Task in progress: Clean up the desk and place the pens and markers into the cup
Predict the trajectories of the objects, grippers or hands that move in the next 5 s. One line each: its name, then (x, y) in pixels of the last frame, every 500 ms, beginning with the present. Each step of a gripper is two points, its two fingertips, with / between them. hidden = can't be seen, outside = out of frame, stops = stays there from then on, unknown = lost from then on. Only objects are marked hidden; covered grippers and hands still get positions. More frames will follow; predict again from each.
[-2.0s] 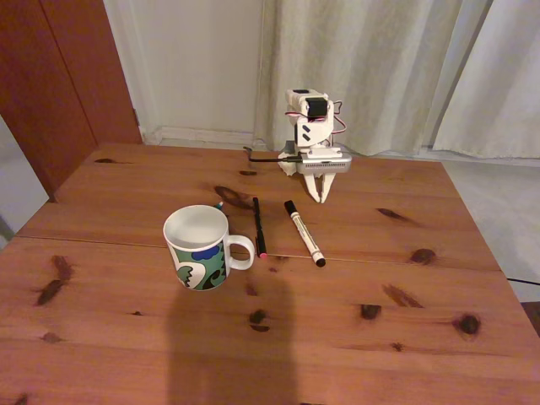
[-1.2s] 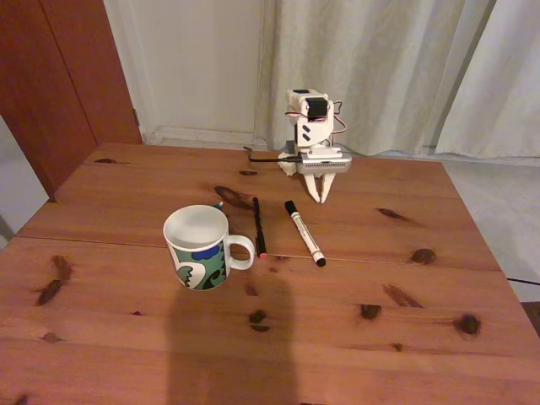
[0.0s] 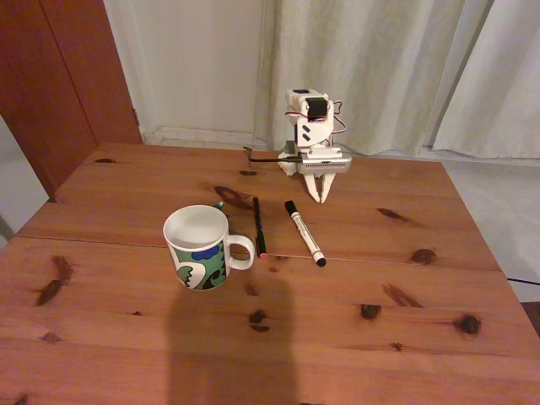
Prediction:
gripper: (319, 202)/(318, 202) (319, 202)/(318, 202) (319, 201)/(319, 201) (323, 195)/(323, 195) (331, 223)/(330, 223) (310, 233)/(310, 233) (309, 234)/(301, 233) (308, 232)/(299, 231) (313, 233)/(304, 232) stops

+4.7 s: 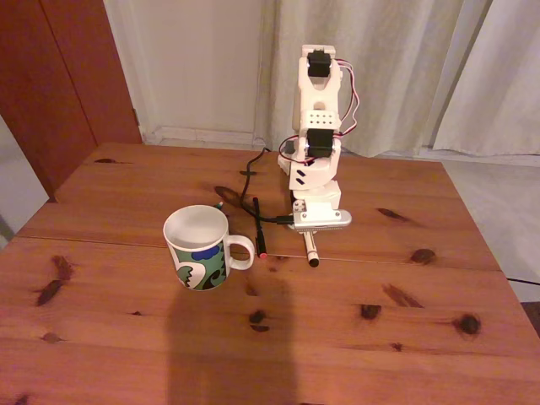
white marker with black cap: (308, 233) (300, 228) (293, 224) (263, 208) (229, 190) (206, 172) (184, 172) (174, 192) (179, 211) (185, 236) (186, 241)
gripper: (312, 235)/(307, 235) (304, 240)/(300, 239) (297, 232)/(292, 231) (264, 217)/(258, 215) (227, 201)/(221, 199) (218, 185)/(212, 183) (181, 172)/(176, 170) (175, 203)/(171, 200) (182, 211)/(177, 208) (181, 211)/(174, 207) (195, 210)/(189, 208)

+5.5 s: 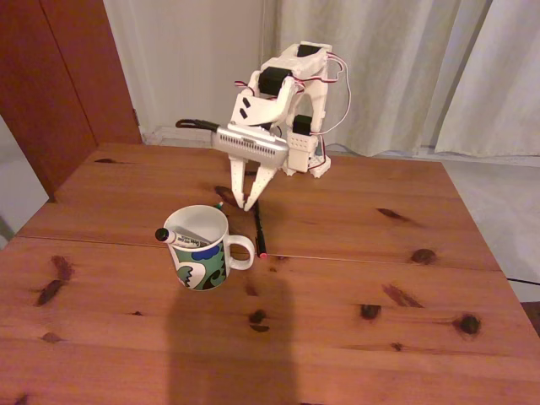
gripper: (245, 213)/(245, 213) (255, 214)/(255, 214) (261, 221)/(261, 221) (263, 225)/(263, 225) (265, 227)/(265, 227) (264, 226)/(264, 226) (257, 216)/(257, 216) (256, 216)/(248, 215) (259, 216)/(249, 215) (255, 223)/(245, 222) (253, 223)/(243, 222)

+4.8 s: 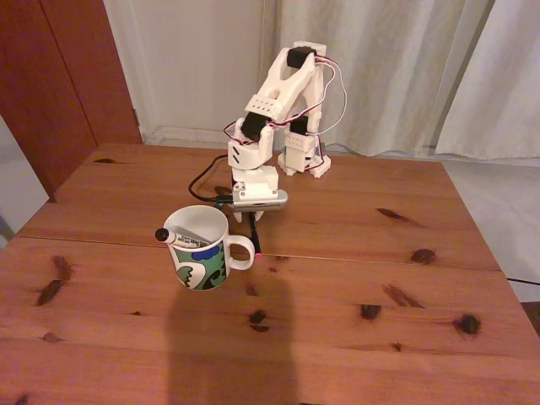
black pen with pink end: (253, 228) (253, 228) (253, 226) (247, 218) (244, 208) (224, 189) (202, 189) (179, 193) (165, 200) (183, 223) (189, 238)
gripper: (254, 223)/(244, 222) (254, 222)/(249, 222) (253, 222)/(250, 222) (246, 214)/(243, 214) (241, 205)/(238, 204) (223, 190)/(220, 188) (207, 183)/(204, 181) (184, 200)/(181, 199) (177, 211)/(174, 210) (200, 232)/(197, 231) (200, 233)/(196, 231)

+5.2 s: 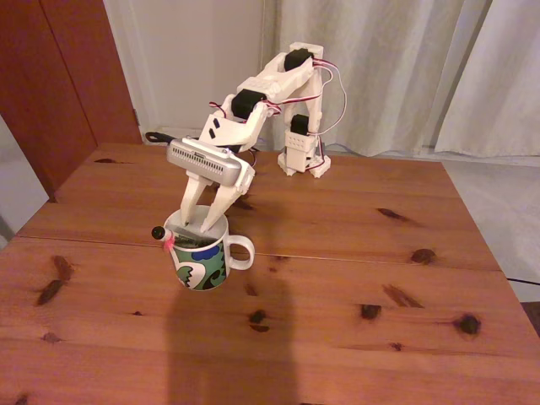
gripper: (200, 233)/(190, 229) (205, 208)/(194, 203) (205, 200)/(195, 195) (209, 197)/(209, 197) (222, 195)/(221, 195) (216, 203)/(216, 203) (211, 216)/(210, 216) (202, 210)/(202, 209) (204, 209)/(204, 208) (204, 209)/(204, 208) (209, 211)/(204, 207)

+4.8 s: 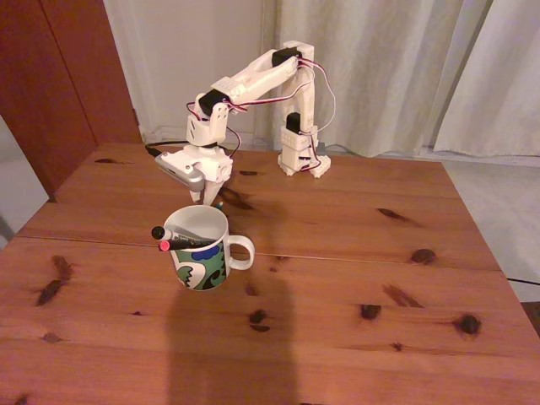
gripper: (204, 210)/(199, 206) (210, 211)/(204, 207) (215, 213)/(209, 209) (215, 214)/(209, 209) (216, 219)/(210, 215) (214, 222)/(208, 218) (214, 222)/(208, 218) (216, 223)/(210, 220) (216, 223)/(213, 221) (216, 223)/(213, 221) (206, 213)/(203, 211)

